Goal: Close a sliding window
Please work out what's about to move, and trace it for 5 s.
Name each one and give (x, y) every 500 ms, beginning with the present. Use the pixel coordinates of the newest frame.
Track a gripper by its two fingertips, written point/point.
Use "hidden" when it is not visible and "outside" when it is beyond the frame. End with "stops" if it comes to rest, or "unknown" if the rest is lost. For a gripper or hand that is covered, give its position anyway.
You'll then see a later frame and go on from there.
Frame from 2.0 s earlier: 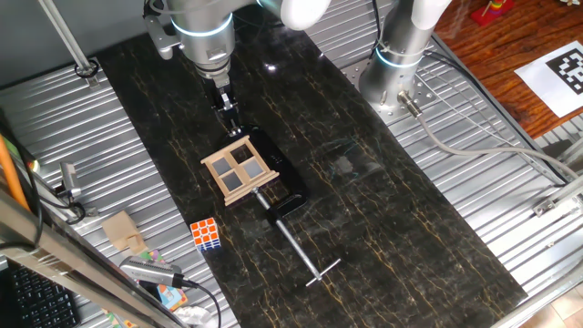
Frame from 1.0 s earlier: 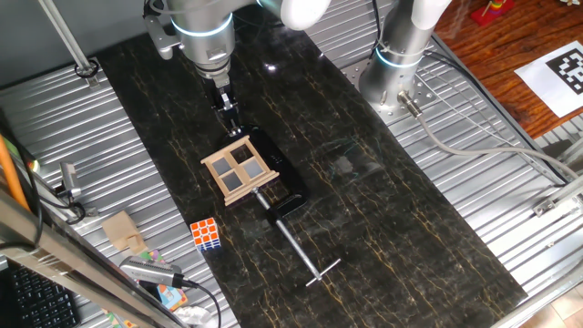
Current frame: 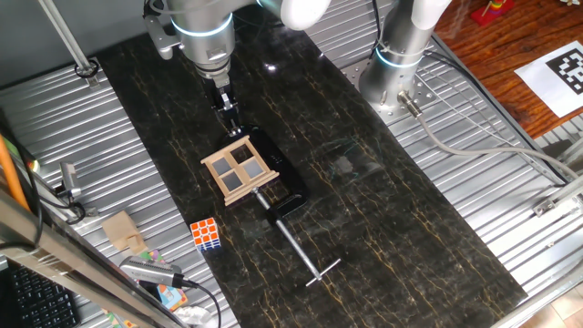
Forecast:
gripper: (231, 133)/(214, 103) (231, 133)/(214, 104) (229, 128)/(217, 113) (223, 123)/(222, 121) (223, 122)/(223, 122) (222, 127)/(222, 127) (233, 145)/(233, 145) (236, 155)/(236, 155) (238, 159)/(238, 159) stops

